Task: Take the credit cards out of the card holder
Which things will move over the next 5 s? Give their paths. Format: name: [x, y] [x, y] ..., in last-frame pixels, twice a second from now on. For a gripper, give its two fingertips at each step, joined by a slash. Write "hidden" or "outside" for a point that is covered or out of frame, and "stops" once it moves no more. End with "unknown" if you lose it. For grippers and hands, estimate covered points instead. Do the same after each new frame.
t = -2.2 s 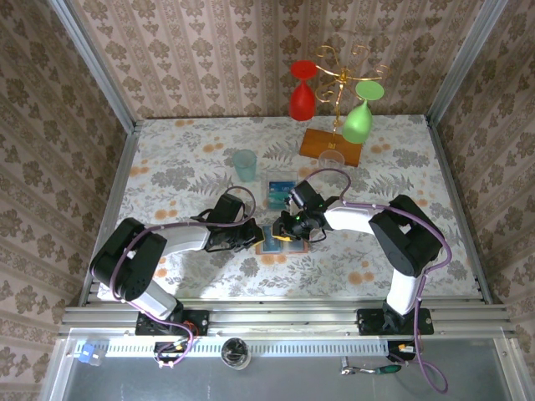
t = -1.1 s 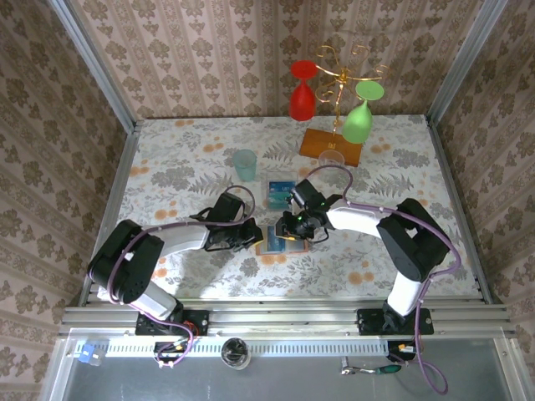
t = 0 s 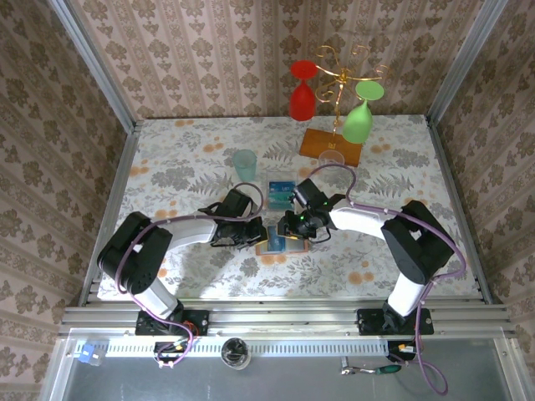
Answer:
blue credit card: [277, 239] [277, 239] [277, 239] [277, 238] [282, 237] [287, 237] [289, 237] [287, 236] [289, 235] [291, 229] [296, 218]
robot's right gripper: [280, 233]/[286, 234] [280, 236]/[287, 237] [279, 235]/[284, 236] [281, 235]/[283, 236] [287, 234]/[289, 234] [293, 233]/[294, 234] [293, 232]/[295, 232] [286, 232]/[289, 233] [289, 232]/[289, 232] [294, 225]/[294, 225] [300, 215]/[300, 215]

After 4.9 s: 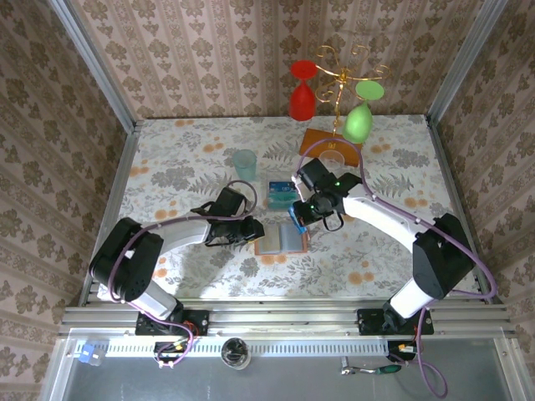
blue credit card: [296, 220] [295, 209] [289, 196] [284, 183] stops
robot's right gripper: [299, 217]/[299, 217] [299, 207]/[299, 207] [290, 186]/[290, 186] [285, 176]/[285, 176] [286, 182]/[286, 179] [287, 183]/[289, 179] [281, 202]/[285, 199] [277, 215]/[281, 214] [274, 225]/[278, 226] [270, 233]/[278, 235] [267, 239]/[276, 240]

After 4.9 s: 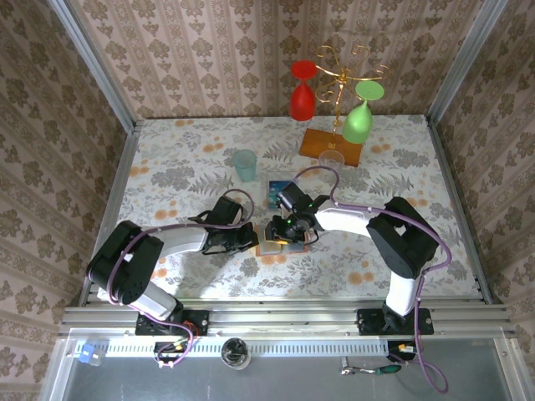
robot's left gripper: [257, 243]/[257, 243] [257, 243]/[257, 243] [256, 243]/[257, 242] [256, 243]/[256, 243] [255, 242]/[256, 241] [262, 233]/[265, 230] [267, 233]/[270, 231] [268, 233]/[271, 231] [279, 227]/[282, 225] [290, 227]/[295, 224] [291, 231]/[298, 227]
robot's right gripper: [268, 239]/[276, 240] [268, 238]/[277, 240] [273, 239]/[281, 240] [275, 238]/[283, 239] [276, 238]/[284, 239] [277, 237]/[284, 239] [277, 238]/[284, 239] [280, 229]/[287, 231] [290, 225]/[297, 227] [300, 222]/[308, 224] [301, 222]/[308, 224]

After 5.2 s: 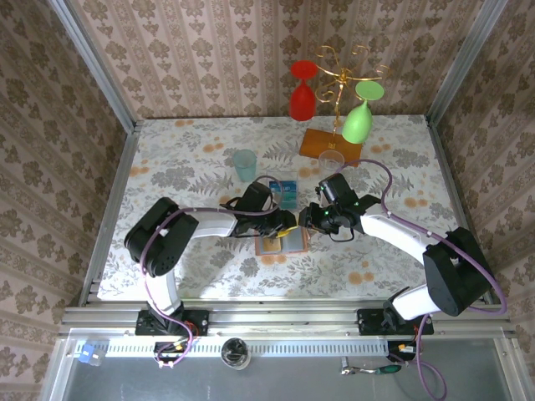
robot's left gripper: [290, 230]/[296, 225] [279, 222]/[285, 218] [261, 234]/[265, 232] [261, 238]/[262, 238] [260, 237]/[261, 237] [260, 237]/[261, 237] [260, 237]/[261, 237] [260, 237]/[260, 237] [260, 236]/[260, 236] [265, 236]/[266, 236] [264, 239]/[264, 238]
robot's right gripper: [301, 222]/[308, 225] [297, 226]/[304, 229] [281, 227]/[288, 229] [277, 232]/[284, 234] [273, 233]/[280, 235] [272, 234]/[277, 236] [272, 235]/[278, 237] [274, 236]/[280, 237] [275, 234]/[281, 235] stops

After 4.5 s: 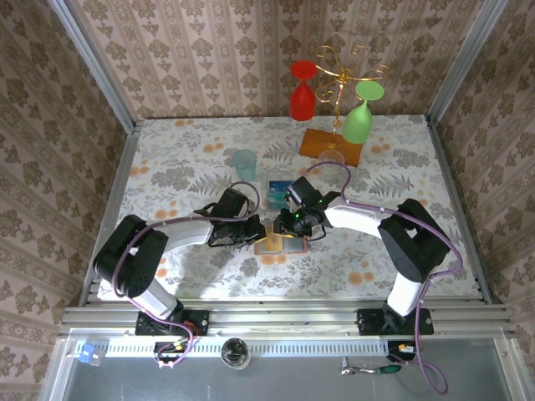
gold credit card: [273, 239] [273, 239] [273, 239] [273, 239] [273, 238] [273, 237] [281, 236] [286, 236] stops
robot's right gripper: [276, 231]/[282, 233] [276, 232]/[282, 233] [277, 235]/[284, 236] [276, 235]/[283, 237] [277, 234]/[282, 236] [280, 234]/[281, 235] [286, 231]/[287, 232] [293, 232]/[294, 232] [290, 231]/[292, 231] stops

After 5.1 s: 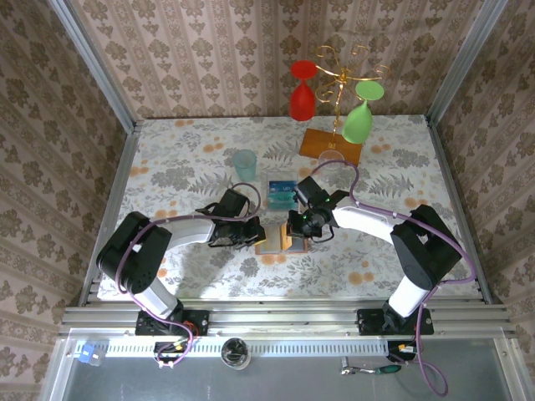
gold credit card: [287, 236] [288, 234] [288, 221] [290, 211] [285, 188] [282, 176] stops
robot's left gripper: [265, 238]/[265, 238] [264, 238]/[264, 238] [260, 231]/[261, 230] [253, 234]/[255, 233] [251, 233]/[253, 232] [249, 234]/[250, 233] [248, 236]/[249, 235] stops
robot's right gripper: [289, 234]/[290, 234] [290, 231]/[291, 231] [291, 223]/[291, 223] [294, 207]/[294, 207] [288, 183]/[288, 183] [285, 167]/[285, 167] [285, 171]/[285, 171] [284, 160]/[285, 156] [279, 162]/[281, 155] [277, 168]/[279, 161] [277, 167]/[279, 159]

